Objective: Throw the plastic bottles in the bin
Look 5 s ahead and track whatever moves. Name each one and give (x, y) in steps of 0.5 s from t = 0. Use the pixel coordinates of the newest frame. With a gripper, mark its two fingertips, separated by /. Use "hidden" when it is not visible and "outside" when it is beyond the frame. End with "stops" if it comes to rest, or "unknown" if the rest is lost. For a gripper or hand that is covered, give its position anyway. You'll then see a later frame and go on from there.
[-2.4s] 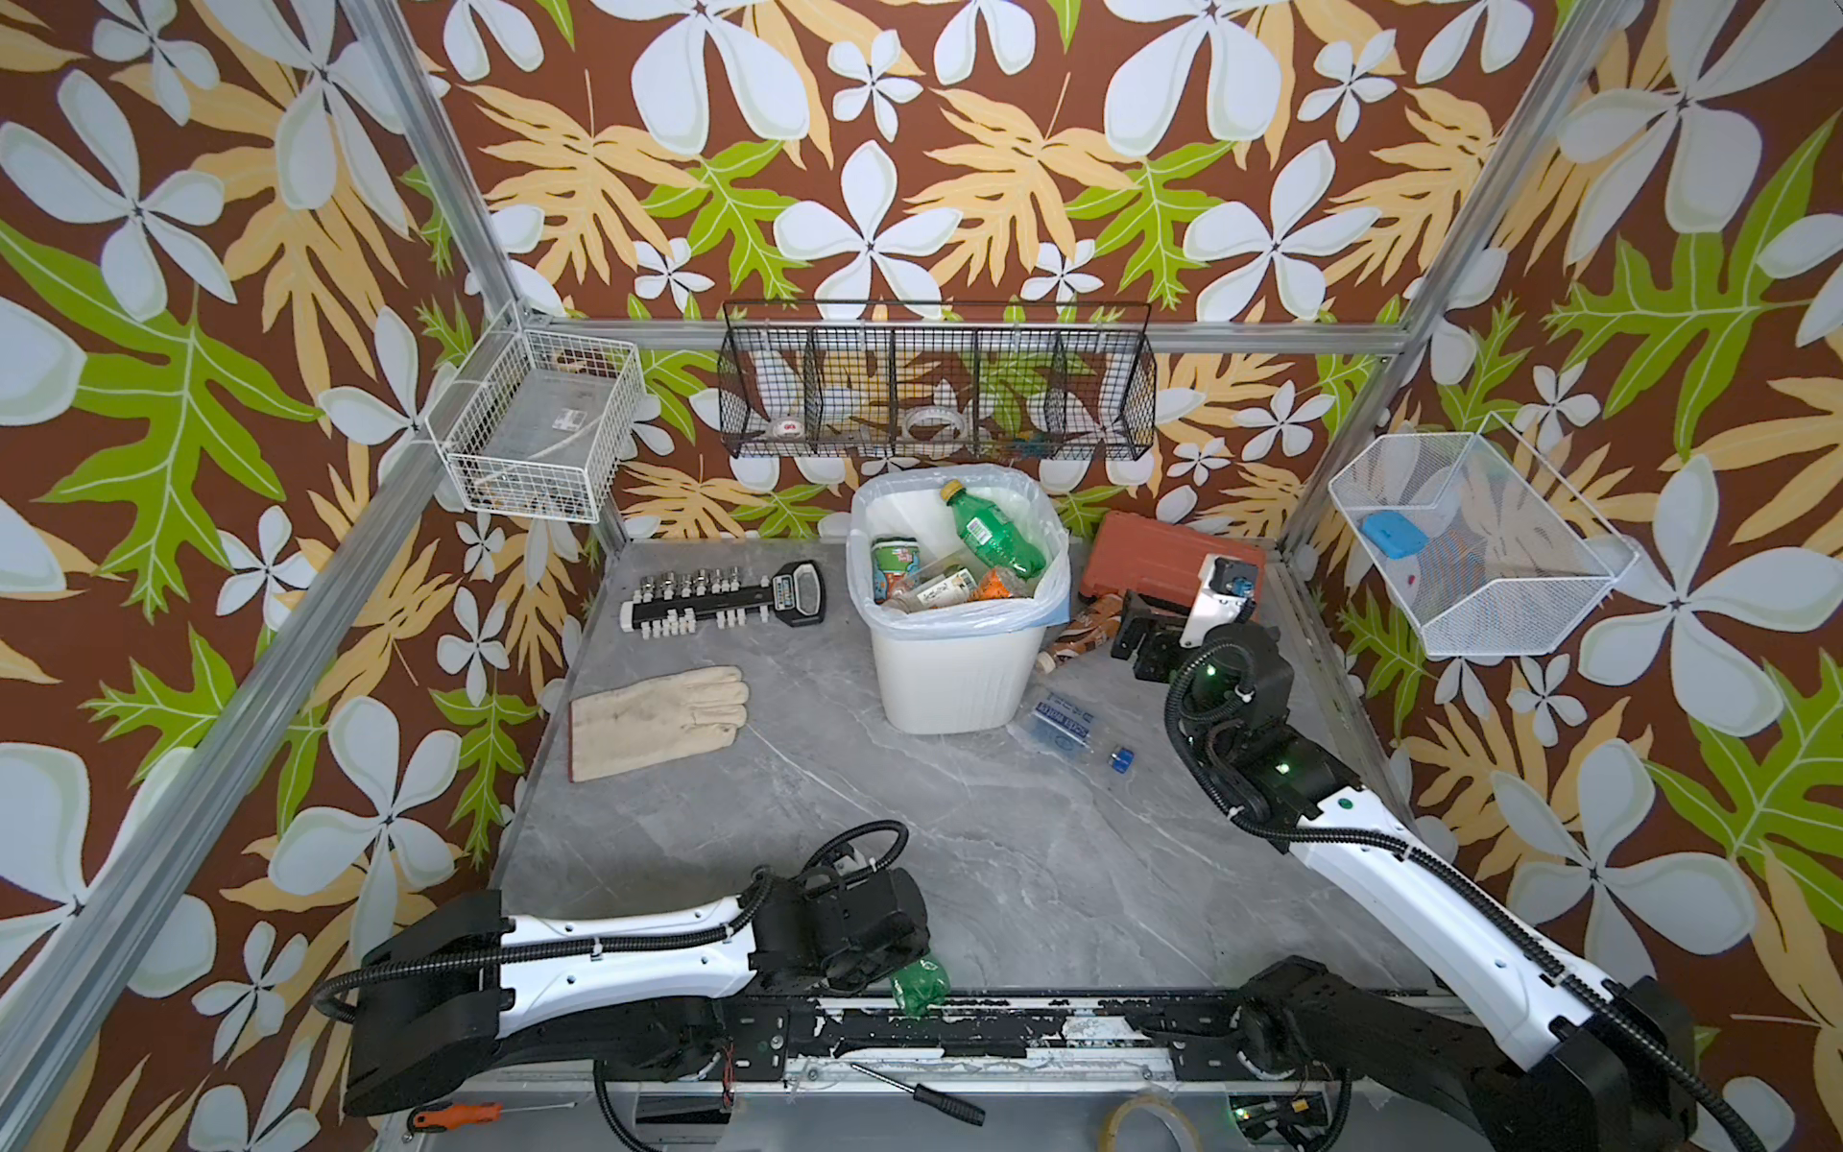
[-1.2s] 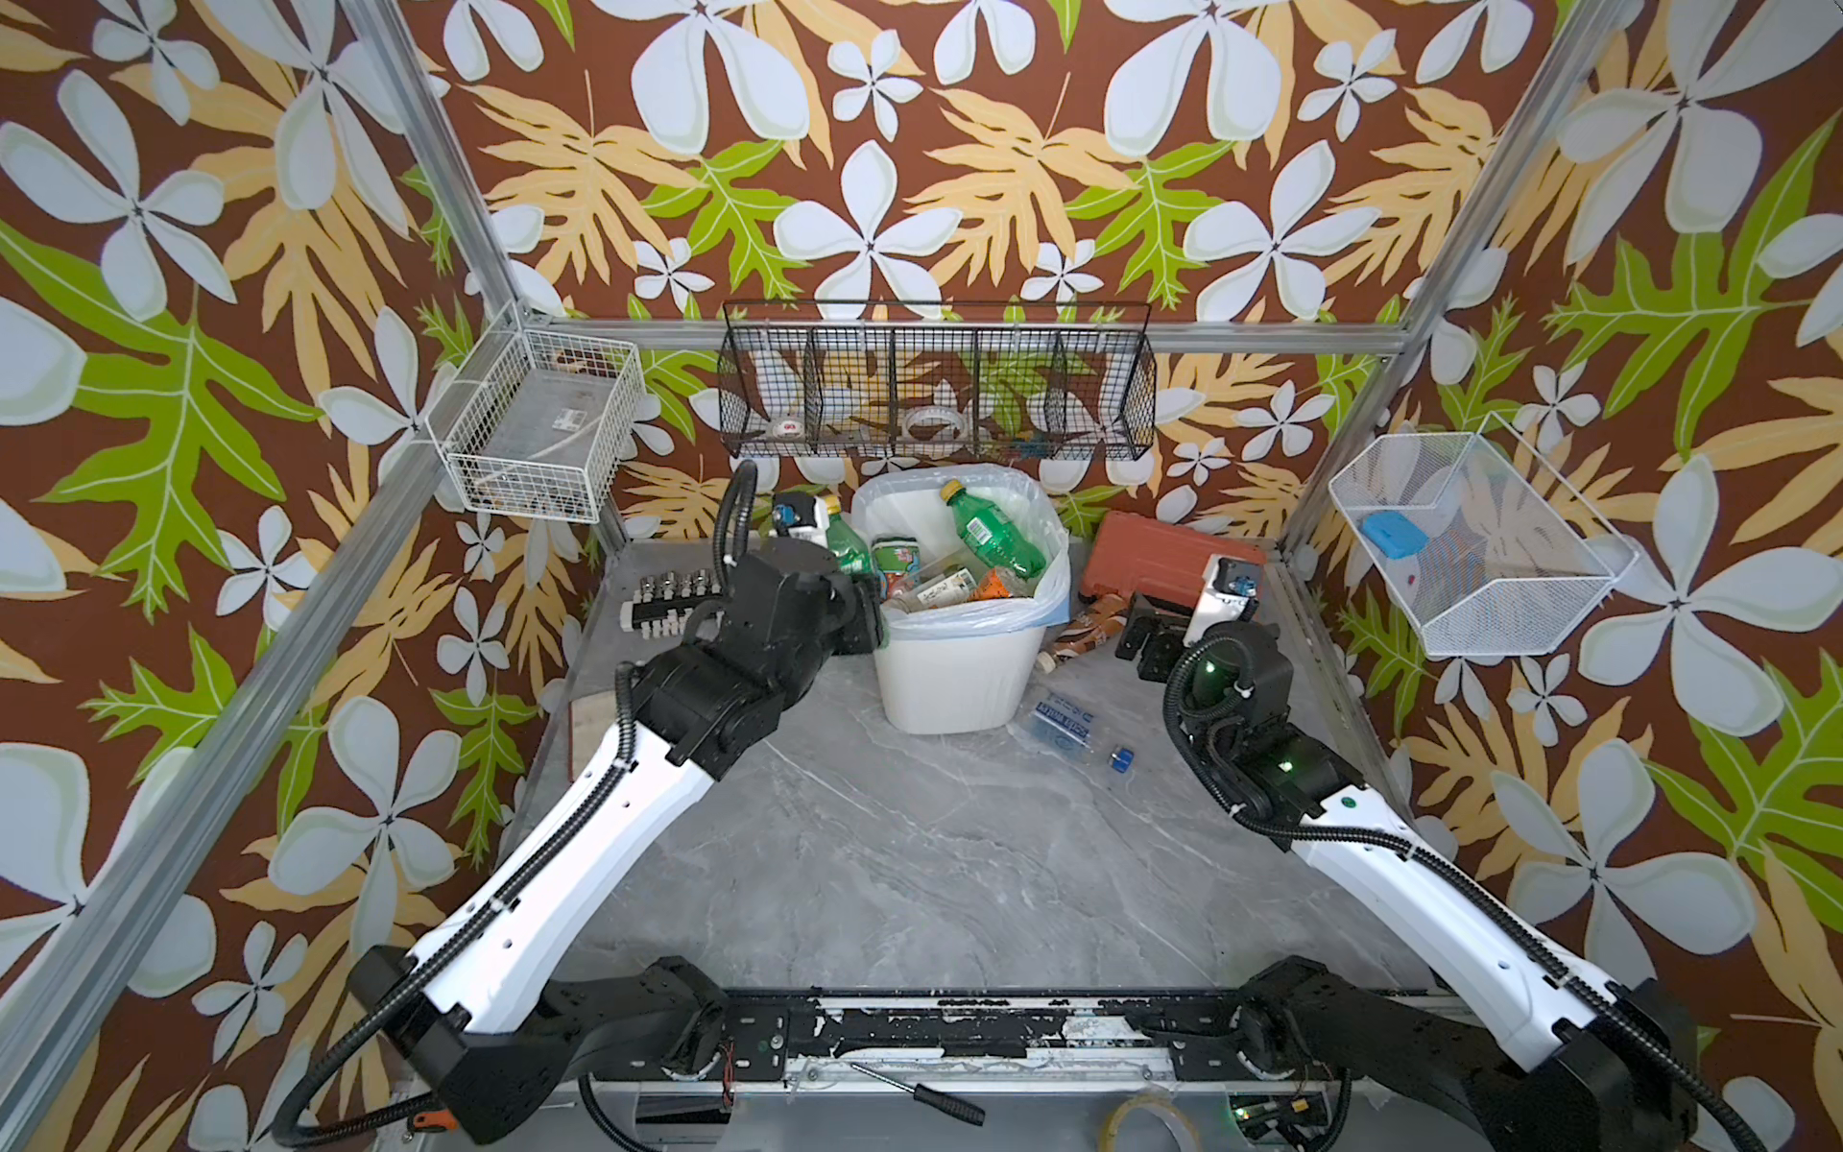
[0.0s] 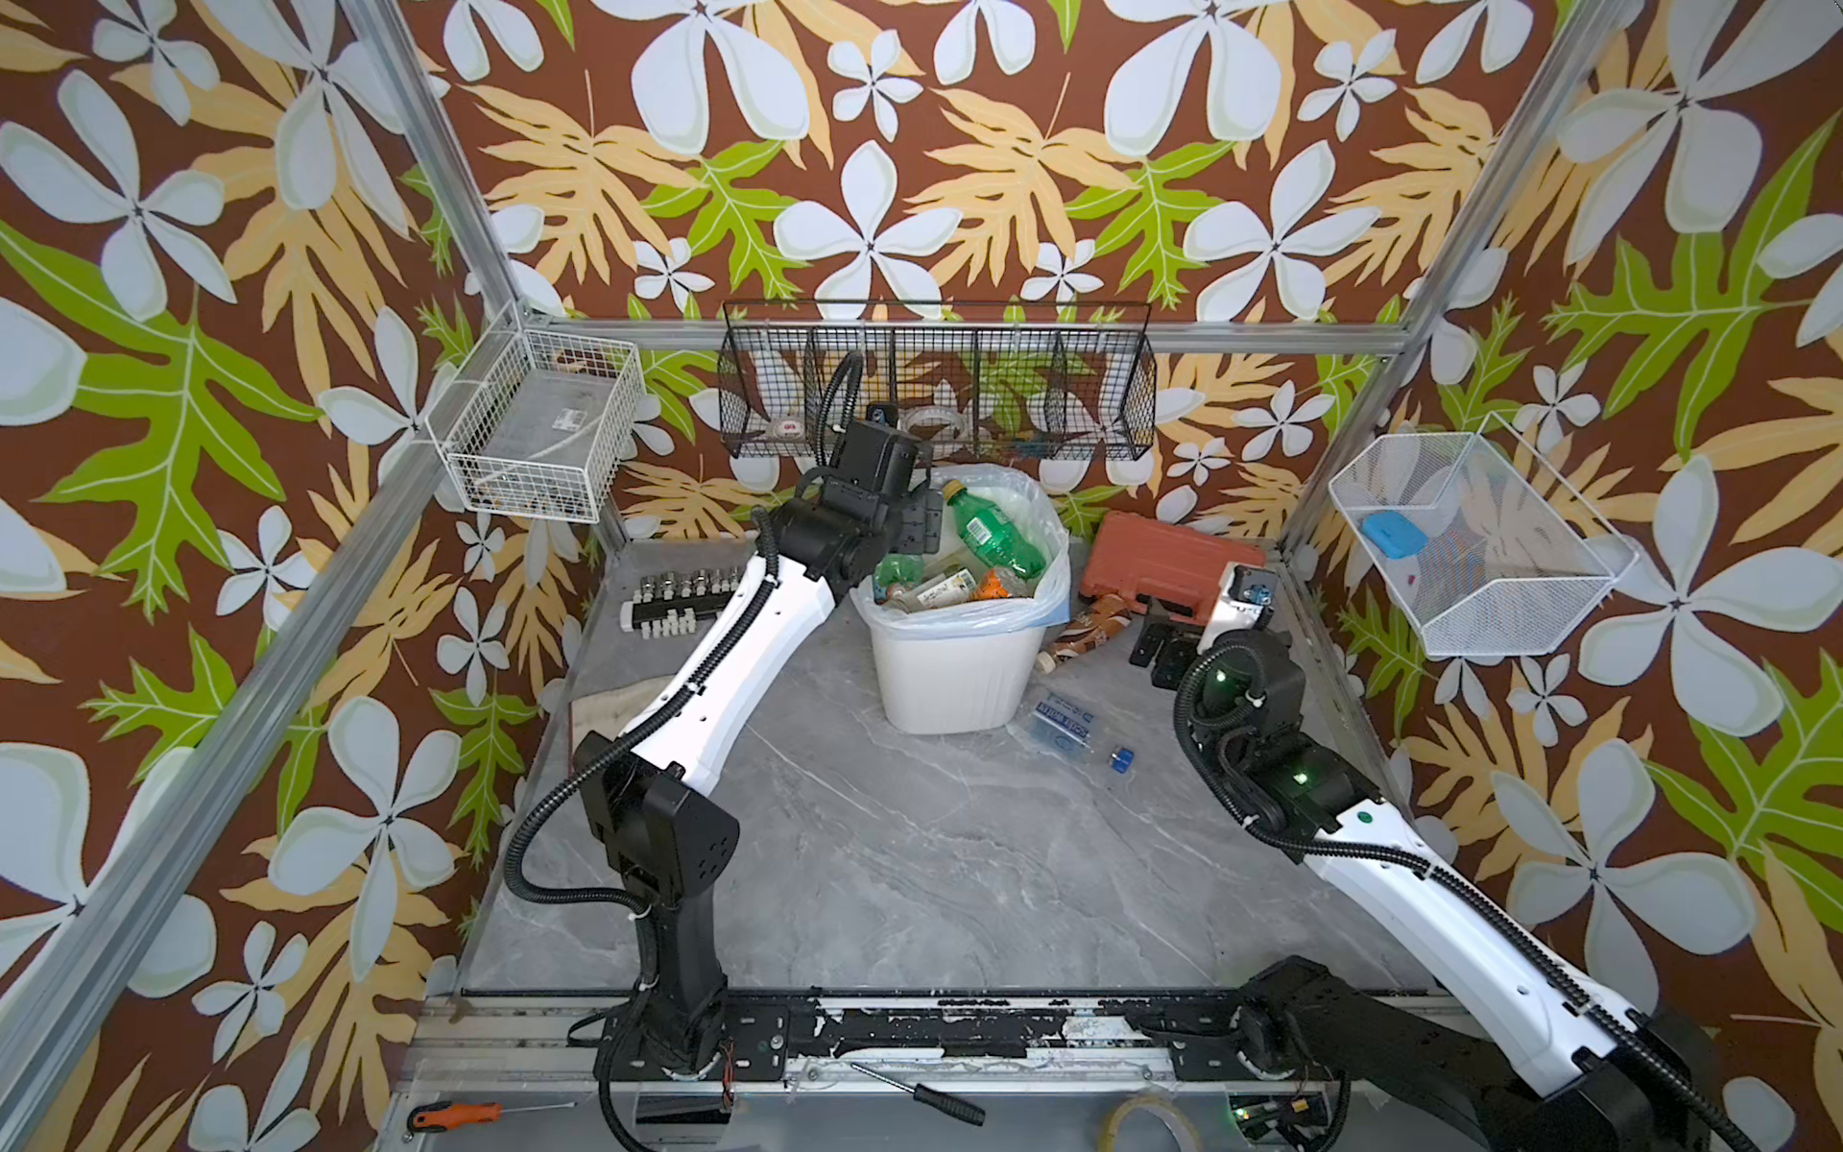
clear bottle with blue cap: (1074, 732) (1074, 732) (1074, 732) (1074, 732) (1074, 732) (1074, 732) (1083, 726) (1081, 622) (1019, 483) (913, 479) (893, 553)
left gripper: (901, 510)/(939, 498) (838, 570)/(878, 559) (798, 677)/(835, 636) (795, 677)/(833, 636) (789, 680)/(824, 642) (786, 683)/(821, 645) (783, 683)/(821, 645) (763, 694)/(798, 655) (750, 700)/(785, 663) stops
right gripper: (1135, 648)/(1163, 665) (1126, 651)/(1155, 668) (1109, 665)/(1137, 680) (1073, 711)/(1106, 701) (1051, 737)/(1088, 717) (1051, 749)/(1088, 723) (1065, 743)/(1100, 720) (1063, 638)/(1102, 623) (999, 497)/(1042, 494) (893, 491)/(936, 485) (861, 501)/(921, 495)

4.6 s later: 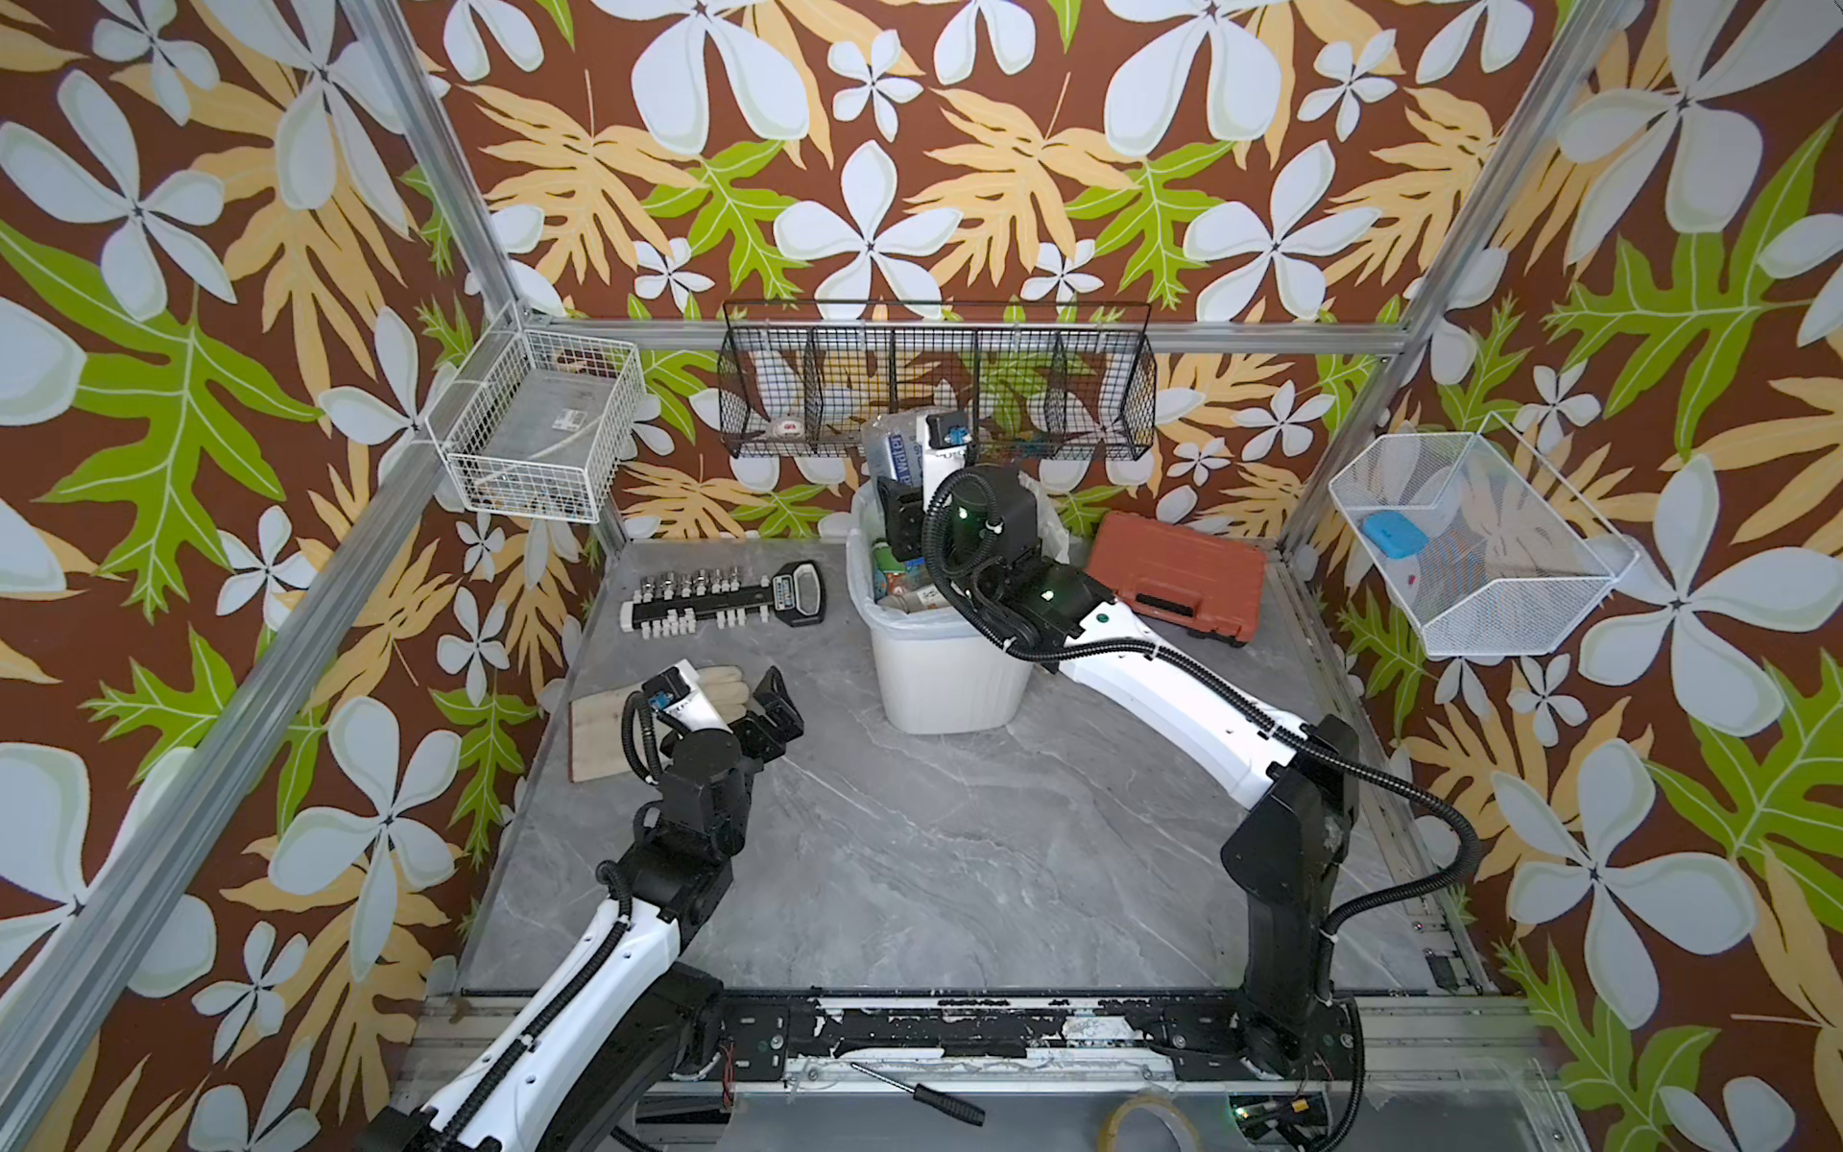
clear bottle with blue cap: (898, 478) (893, 554) stops
brown plastic bottle: hidden hidden (1086, 631) (1086, 631) (1086, 631) (1086, 631) (1089, 636) (1105, 638) (1130, 595) (1112, 504) (1005, 495)
left gripper: (740, 703)/(775, 665) (739, 705)/(774, 667) (757, 691)/(793, 655) (782, 674)/(821, 639) (803, 674)/(846, 637) (800, 676)/(841, 639) stops
right gripper: (878, 490)/(921, 484) (887, 503)/(945, 502) (1065, 544)/(1109, 566) (1149, 610)/(1188, 622) (1116, 616)/(1151, 612) (1090, 610)/(1122, 630) (1078, 617)/(1113, 646) (1088, 622)/(1125, 644) (1112, 581)/(1151, 600) (1093, 494)/(1135, 505) (989, 502)/(1028, 486)

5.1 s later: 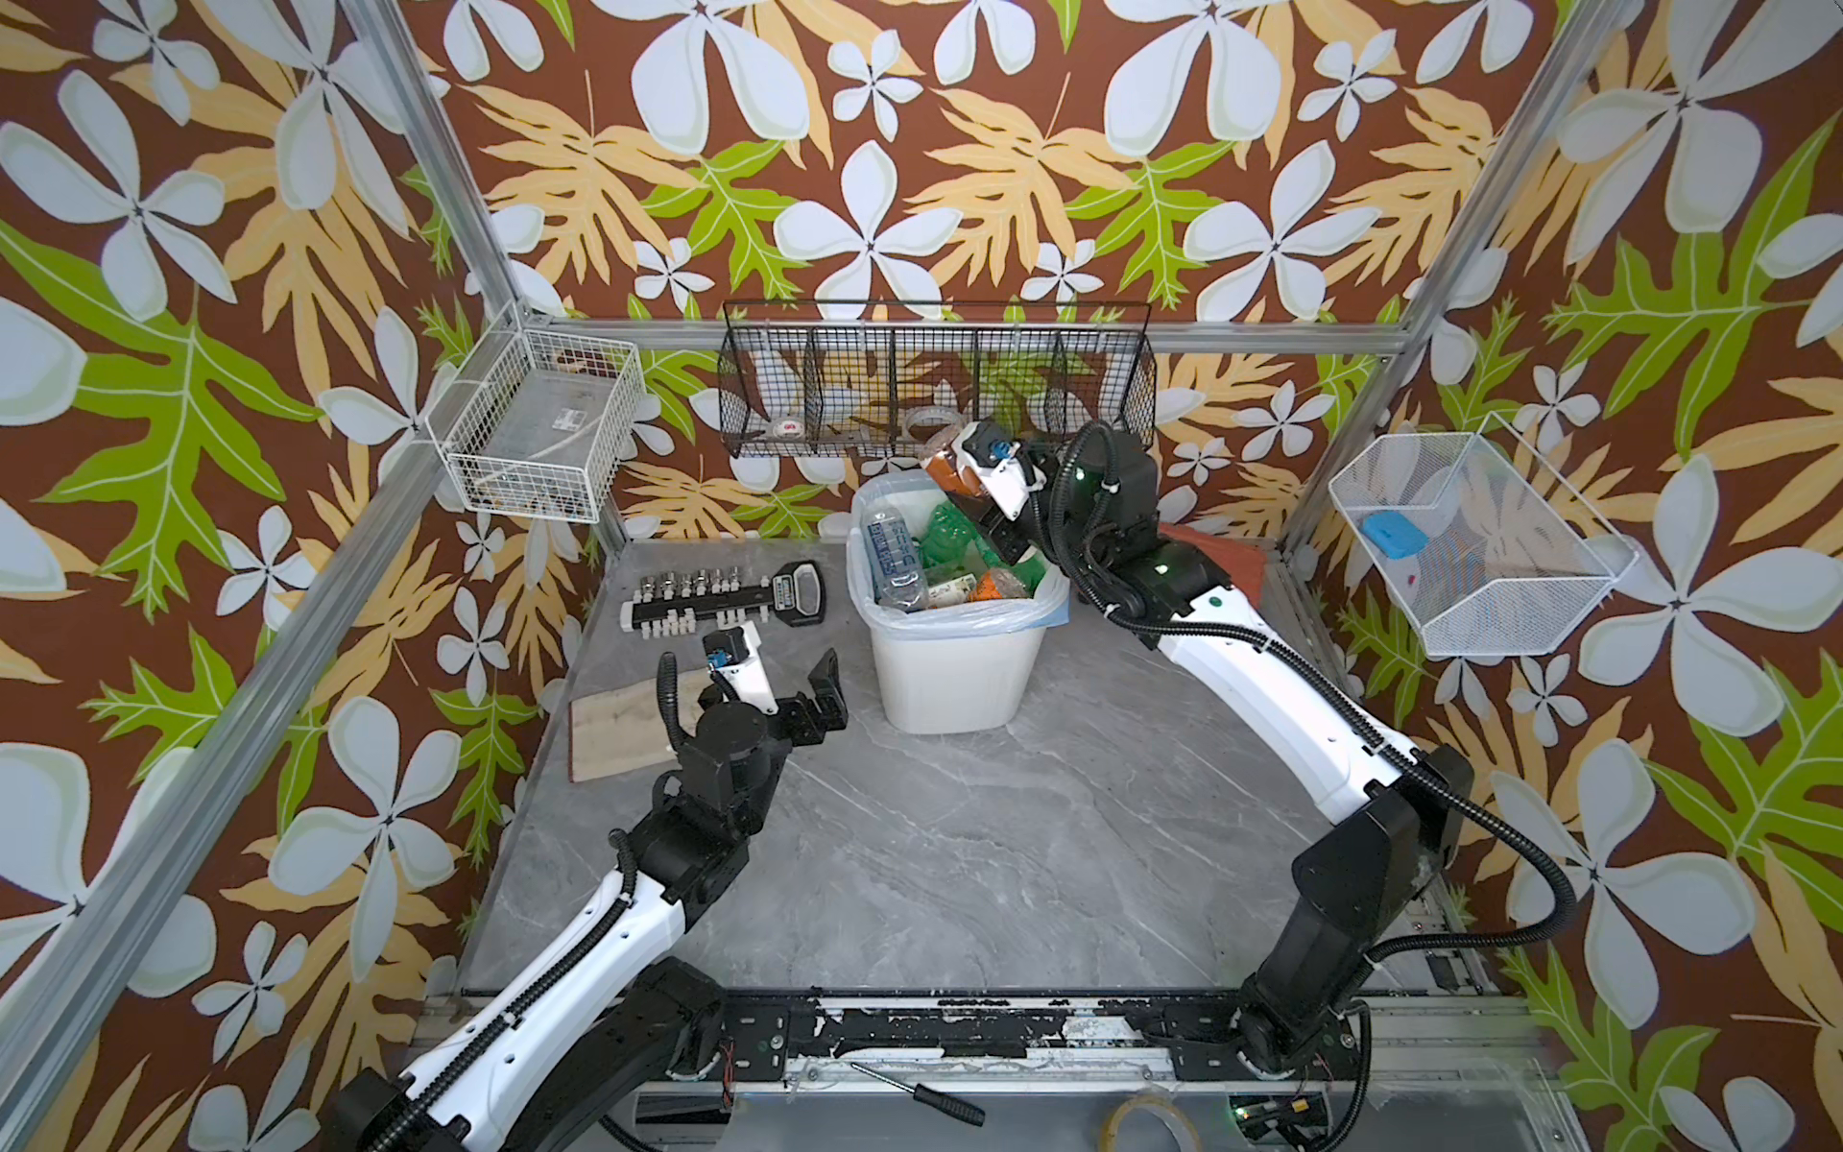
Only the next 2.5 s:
brown plastic bottle: (976, 492) (976, 516) (976, 540) stops
left gripper: (792, 685)/(832, 648) (789, 687)/(831, 649) (787, 688)/(830, 651) (750, 695)/(807, 661) (705, 703)/(779, 673) (659, 711)/(752, 685)
right gripper: (962, 504)/(999, 481) (1027, 556)/(1071, 557) (1093, 609)/(1143, 633) (1130, 642)/(1193, 667) (1161, 671)/(1237, 691) (1192, 700)/(1281, 714)

